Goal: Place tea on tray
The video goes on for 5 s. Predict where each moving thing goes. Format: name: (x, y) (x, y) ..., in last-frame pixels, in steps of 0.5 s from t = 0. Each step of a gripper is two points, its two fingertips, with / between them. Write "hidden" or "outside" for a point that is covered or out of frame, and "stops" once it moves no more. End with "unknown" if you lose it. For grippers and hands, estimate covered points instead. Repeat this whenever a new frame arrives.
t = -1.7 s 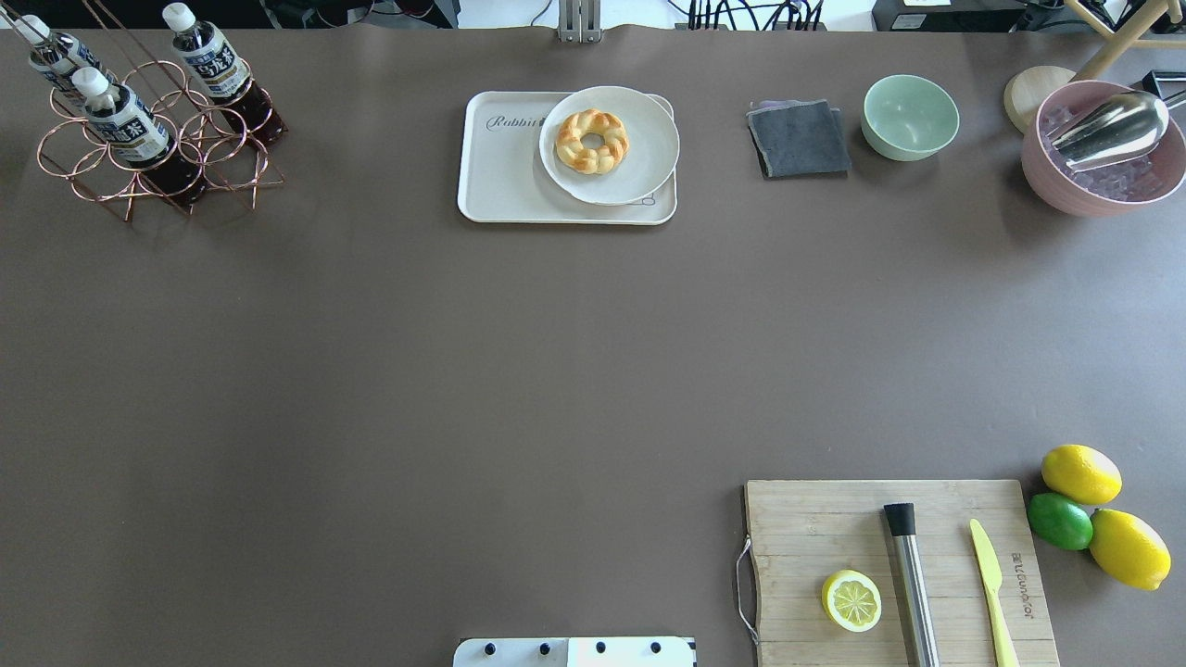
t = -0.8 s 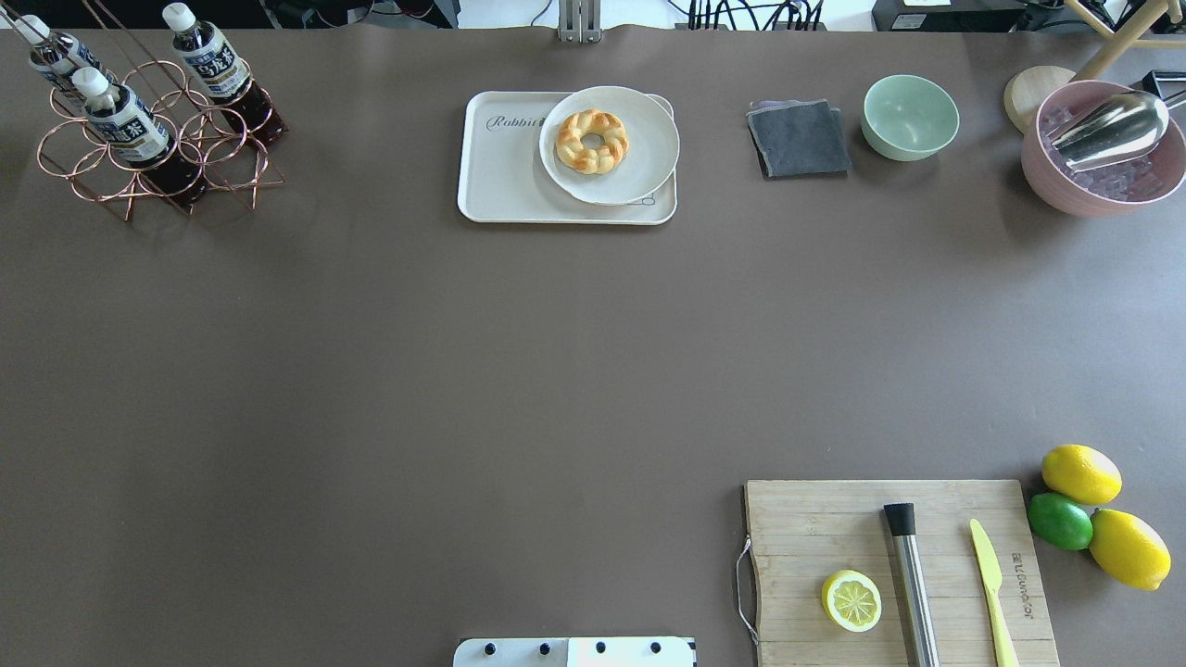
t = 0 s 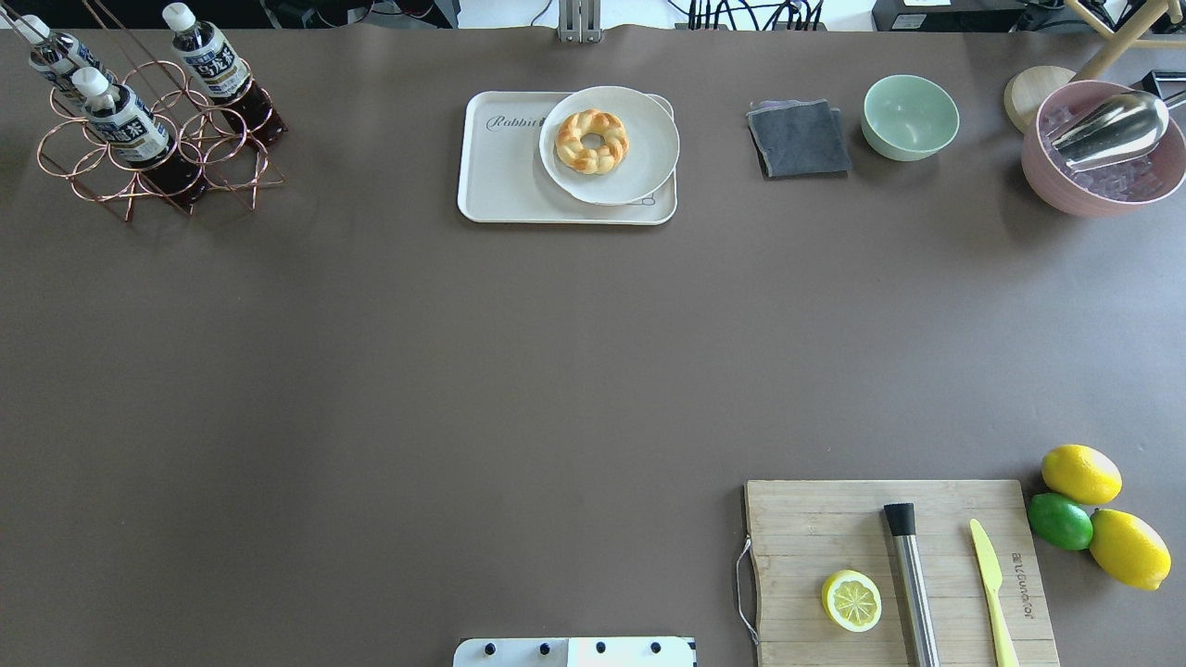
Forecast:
robot's left gripper: outside outside outside outside outside/(32, 90) outside/(80, 75) (38, 72)/(114, 77) (46, 70)/(116, 77) (58, 80)/(122, 88) (70, 91)/(124, 99) (76, 88)/(118, 94)

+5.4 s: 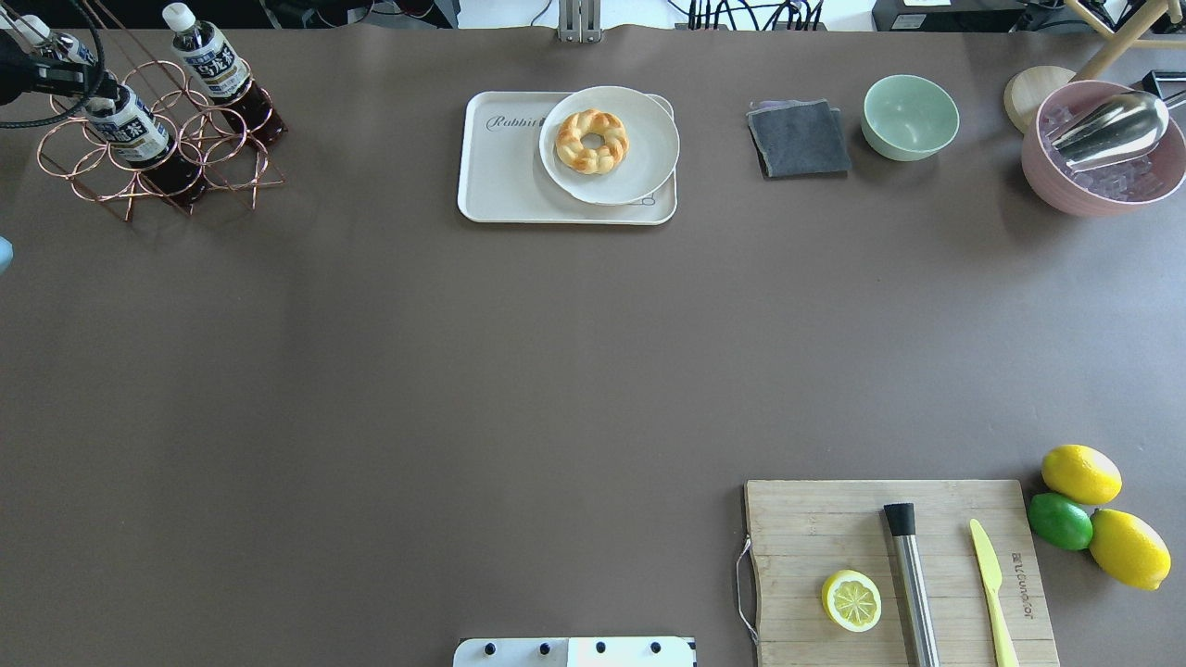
dark tea bottle with white cap: (139, 139) (139, 139) (139, 139) (139, 139) (139, 139) (136, 132) (113, 118) (81, 102) (50, 86) (96, 113) (159, 149)
robot's left gripper: (74, 86)/(114, 91) (73, 85)/(112, 90) (75, 83)/(114, 89) (77, 77)/(108, 82) (78, 79)/(105, 83) (76, 74)/(104, 78) (65, 60)/(93, 64) (26, 34)/(55, 38) outside outside (45, 49)/(79, 50)

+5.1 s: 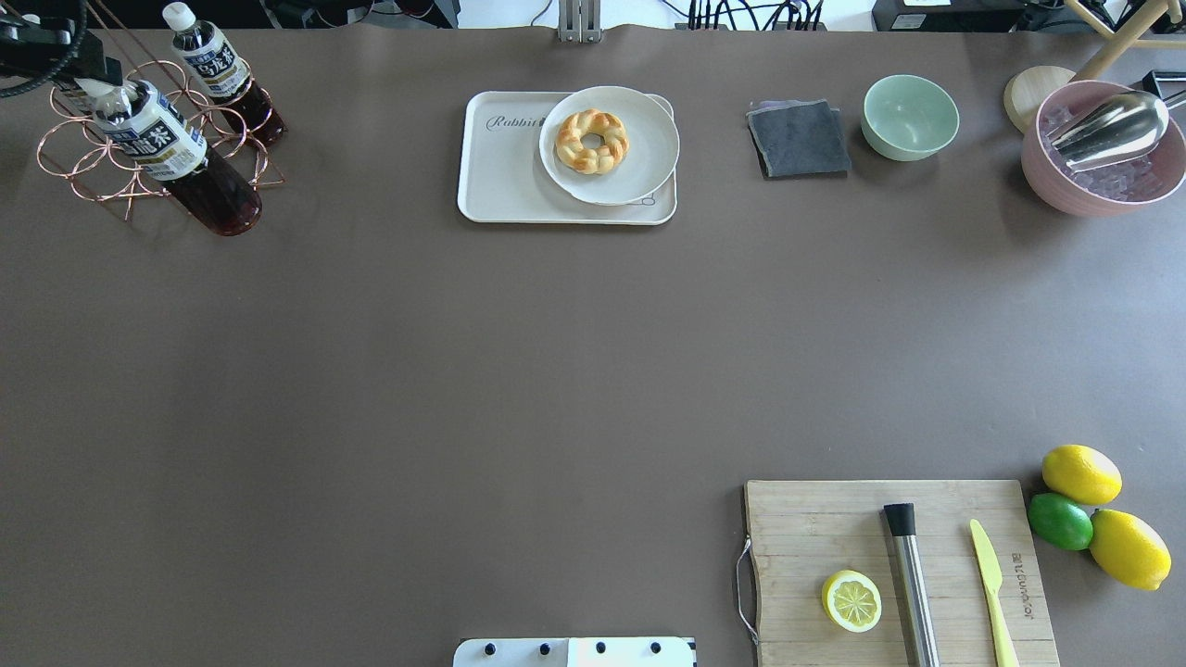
dark tea bottle with white cap: (176, 159) (313, 257) (393, 313) hidden hidden hidden hidden hidden hidden (561, 339) (561, 339)
robot's left gripper: (88, 74)/(120, 74) (239, 176)/(274, 177) (398, 278)/(432, 279) (494, 286)/(527, 286) (528, 282)/(559, 281) (541, 288)/(571, 287) (542, 295)/(573, 294) (539, 298)/(569, 298) (518, 298)/(595, 296) (492, 284)/(583, 288) (331, 217)/(422, 238)

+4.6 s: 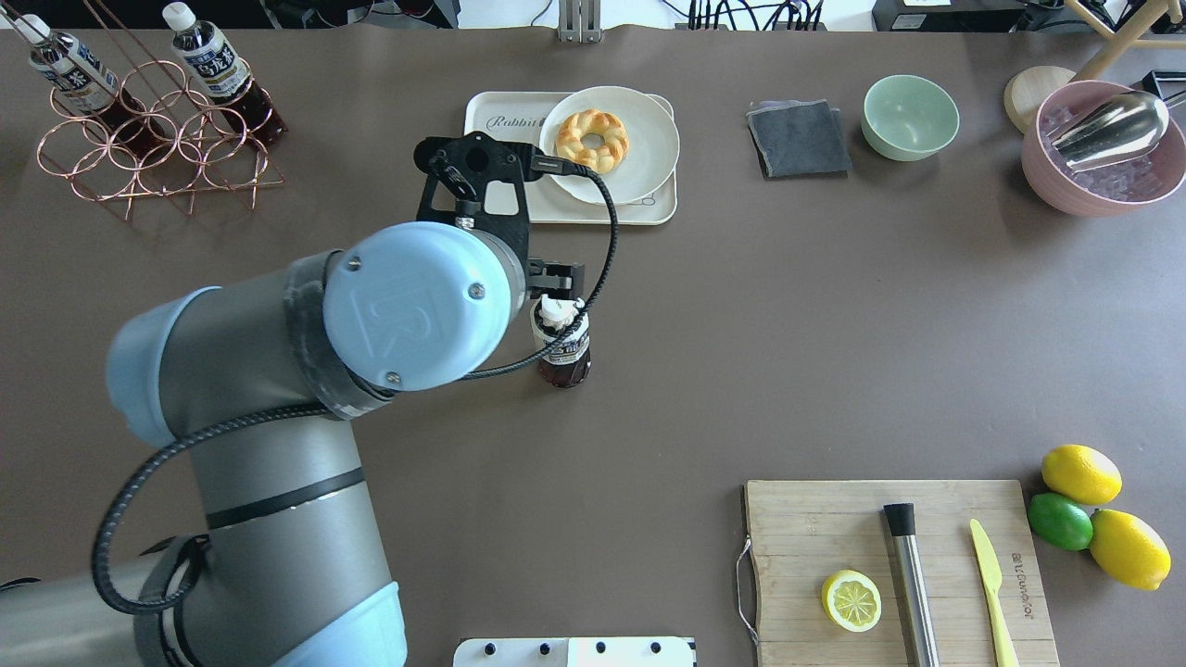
robot's left gripper: (464, 275)/(555, 282) (281, 192)/(373, 219) (20, 106)/(110, 154) outside outside outside stops
robot's right gripper: outside outside outside (1015, 148)/(1088, 171) (735, 174)/(817, 208) (559, 299)/(658, 318) (529, 328)/(625, 340) (517, 294)/(607, 304) (531, 289)/(615, 291) (527, 300)/(601, 300) (525, 301)/(590, 300)

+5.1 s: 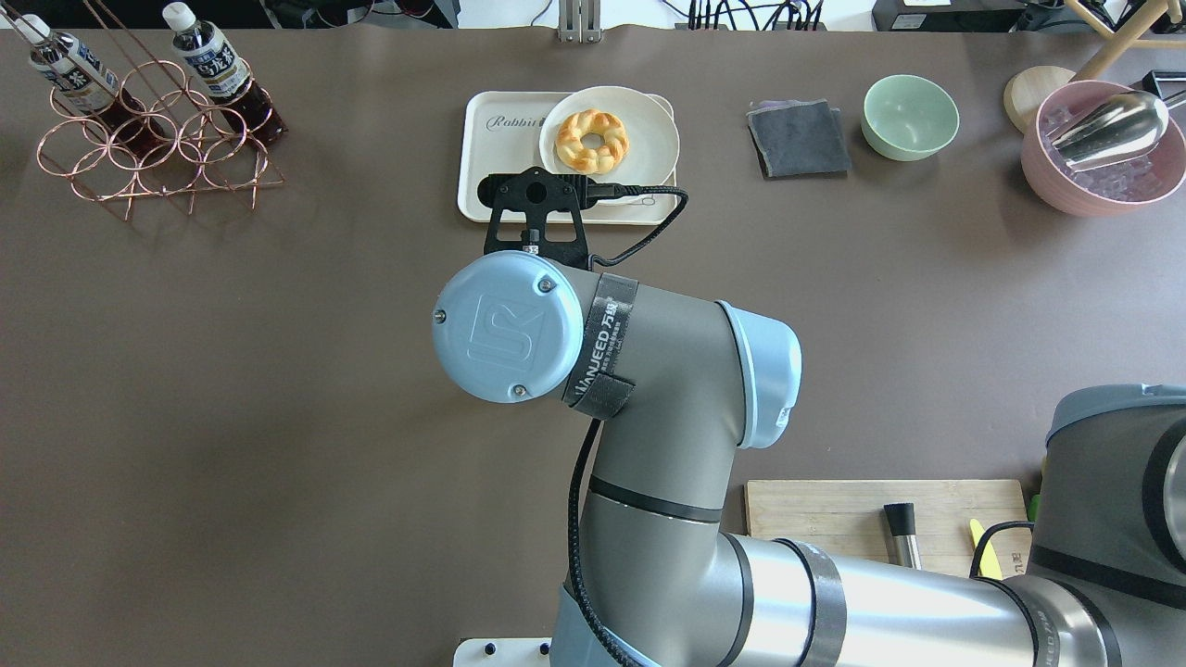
dark tea bottle with white cap: hidden hidden hidden hidden hidden (560, 302) (568, 199) (563, 185) hidden hidden hidden
robot's right gripper: (520, 298)/(584, 298) (515, 291)/(580, 291) (521, 291)/(585, 291) (530, 292)/(576, 292) (539, 286)/(567, 286) (544, 247)/(573, 249) (558, 136)/(588, 139) (507, 42)/(535, 47) (502, 31)/(526, 39) (499, 39)/(522, 47) (485, 61)/(507, 69)

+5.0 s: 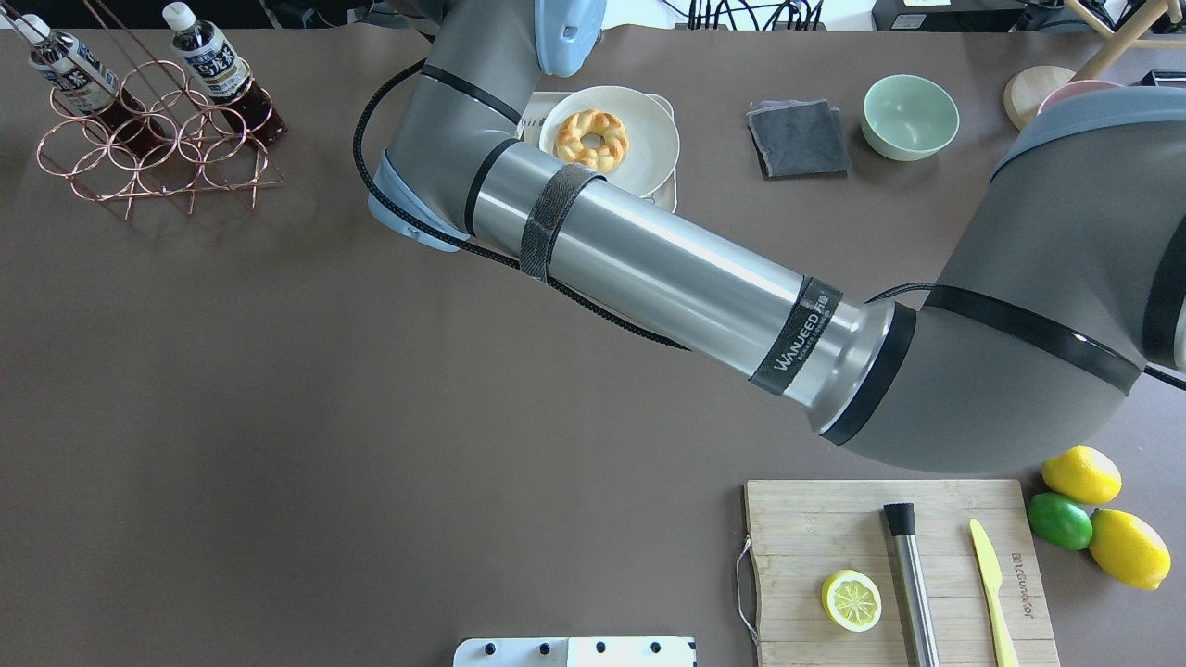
robot's right gripper: (485, 61)/(507, 69) (483, 65)/(506, 73) (487, 70)/(510, 77) (486, 73)/(510, 80) (454, 55)/(521, 73) (461, 34)/(546, 47) (710, 119)/(797, 124) (993, 171)/(1080, 161) outside outside outside

